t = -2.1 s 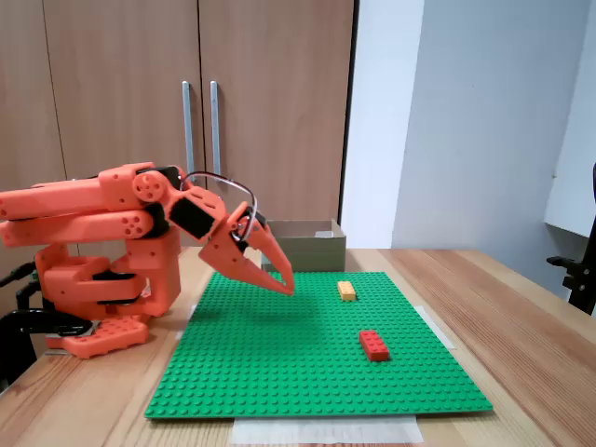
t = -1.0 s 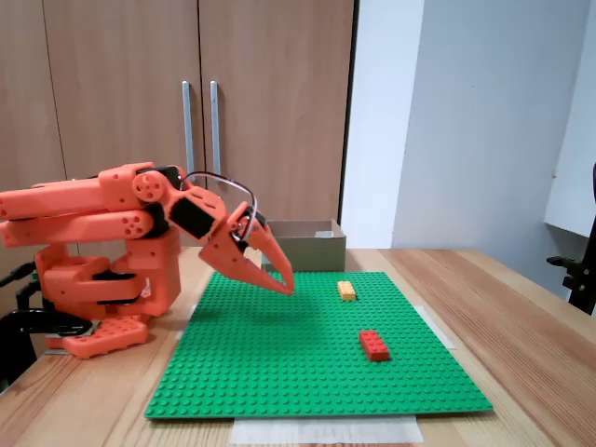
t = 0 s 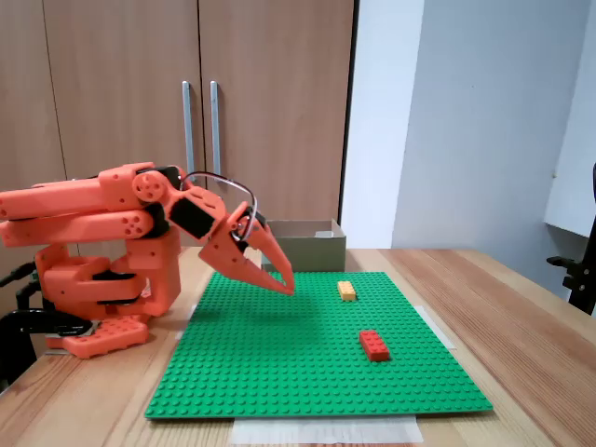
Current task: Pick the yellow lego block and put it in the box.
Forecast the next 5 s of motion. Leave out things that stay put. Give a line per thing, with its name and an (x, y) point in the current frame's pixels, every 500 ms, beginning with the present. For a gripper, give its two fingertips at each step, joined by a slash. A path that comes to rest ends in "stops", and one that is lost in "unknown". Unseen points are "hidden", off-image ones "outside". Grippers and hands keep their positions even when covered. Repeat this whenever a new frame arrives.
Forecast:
gripper: (284, 310)/(284, 310) (284, 310)/(284, 310) (284, 310)/(284, 310) (284, 310)/(284, 310) (284, 310)/(284, 310) (284, 310)/(284, 310) (271, 306)/(271, 306) (272, 268)/(272, 268) (288, 229)/(288, 229) (304, 228)/(308, 227) (313, 237)/(334, 233)

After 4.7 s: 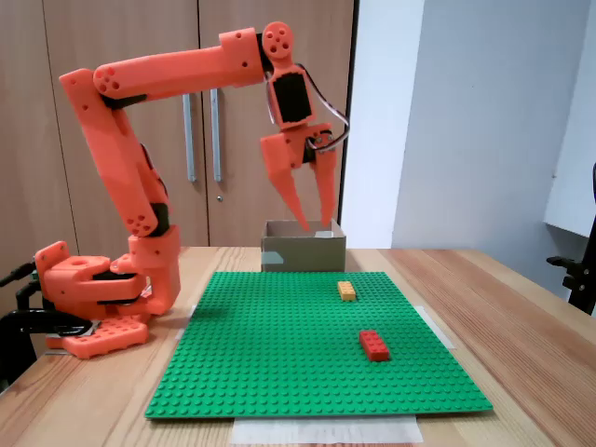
gripper: (309, 233)/(323, 229) (317, 245)/(349, 238) (318, 262)/(353, 259) (327, 278)/(359, 278) (329, 290)/(359, 291) (334, 291)/(361, 291) (333, 287)/(359, 286) (332, 295)/(357, 295) (333, 302)/(359, 302) (339, 302)/(352, 302) (347, 298)/(357, 297)

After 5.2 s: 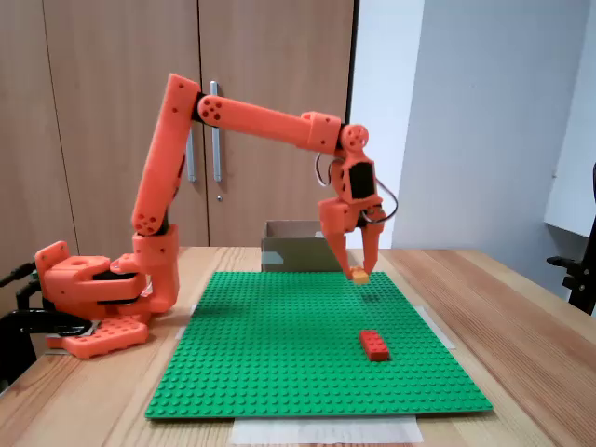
yellow lego block: (359, 275) (348, 217) (307, 169) (278, 179) (277, 190) (287, 204) (300, 219) (308, 233) (307, 239) hidden hidden
gripper: (353, 285)/(364, 283) (351, 222)/(361, 217) (303, 177)/(311, 171) (267, 182)/(273, 177) (270, 194)/(276, 190) (278, 205)/(283, 201) (297, 224)/(303, 220) (301, 239)/(307, 237) (302, 247)/(308, 244) (303, 248)/(309, 245) (300, 252)/(306, 248)

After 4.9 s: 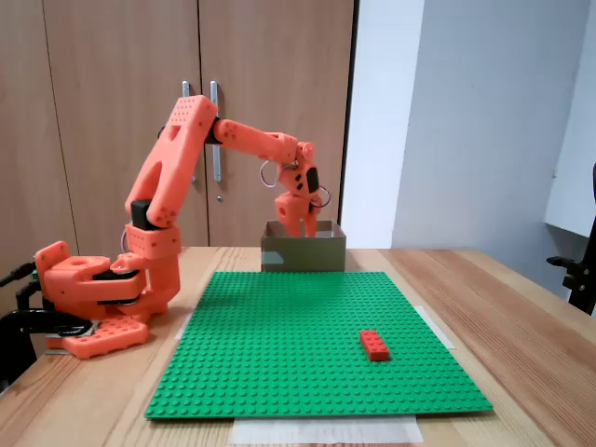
gripper: (302, 251)/(308, 247) (300, 241)/(310, 235) (300, 222)/(307, 217) (295, 212)/(297, 209) (316, 200)/(316, 200) (354, 215)/(354, 215) (314, 257)/(314, 257) (292, 301)/(292, 301) (286, 308)/(286, 308) stops

